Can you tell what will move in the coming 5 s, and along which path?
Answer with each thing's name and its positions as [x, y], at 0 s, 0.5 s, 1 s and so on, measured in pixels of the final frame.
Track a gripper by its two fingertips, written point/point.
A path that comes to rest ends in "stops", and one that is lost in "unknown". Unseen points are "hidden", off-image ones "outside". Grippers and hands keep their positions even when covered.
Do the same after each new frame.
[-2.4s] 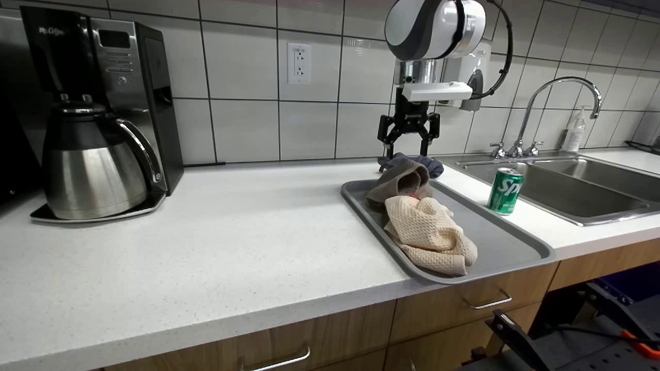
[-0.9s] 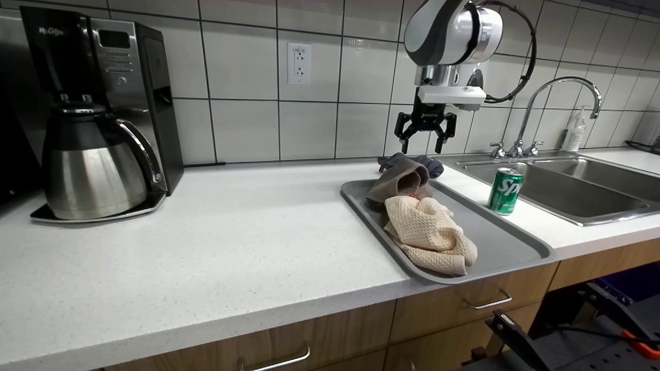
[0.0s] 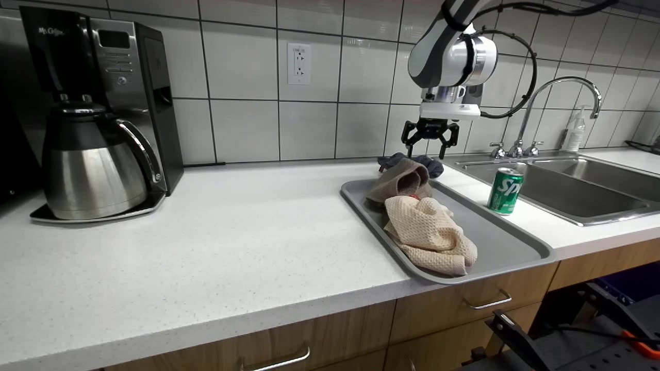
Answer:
gripper: [440, 158]/[411, 157] [438, 157]/[409, 154] [443, 159]/[414, 154] [443, 164]/[414, 158] [441, 169]/[414, 163] [439, 171]/[412, 165] [433, 172]/[416, 169] [425, 171]/[422, 170] [418, 164]/[415, 163] [416, 155]/[413, 155] [428, 151]/[425, 150]

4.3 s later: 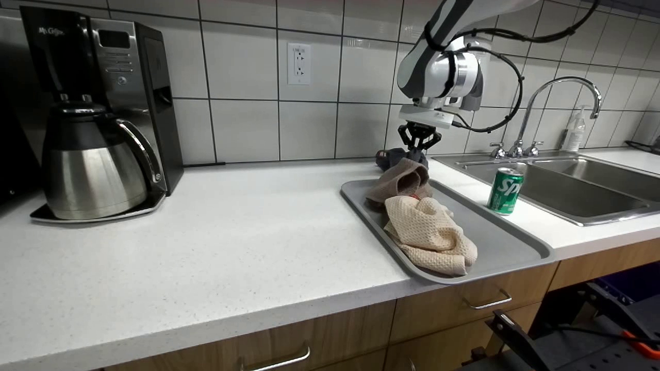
dark blue cloth: [403, 163] [408, 161] [414, 159] [419, 157] [419, 156] [422, 158] [427, 163] [425, 173] [428, 179] [431, 183] [435, 186]
gripper: [415, 158]/[412, 157] [422, 154]/[419, 153] [433, 148]/[430, 148] [433, 140]/[430, 140] [431, 132]/[427, 132] [435, 132]/[432, 131] [441, 137]/[438, 136] [437, 158]/[434, 158] [447, 176]/[435, 176] [458, 172]/[426, 173] [459, 160]/[423, 161]

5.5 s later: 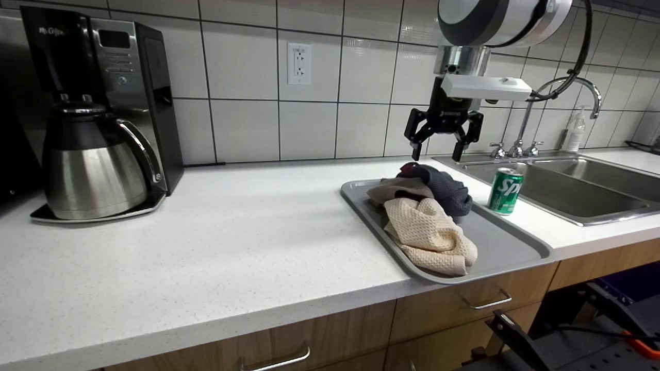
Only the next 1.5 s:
gripper: [453, 159]/[417, 160] [454, 163]/[417, 164] [468, 164]/[429, 166] [468, 166]/[430, 168]

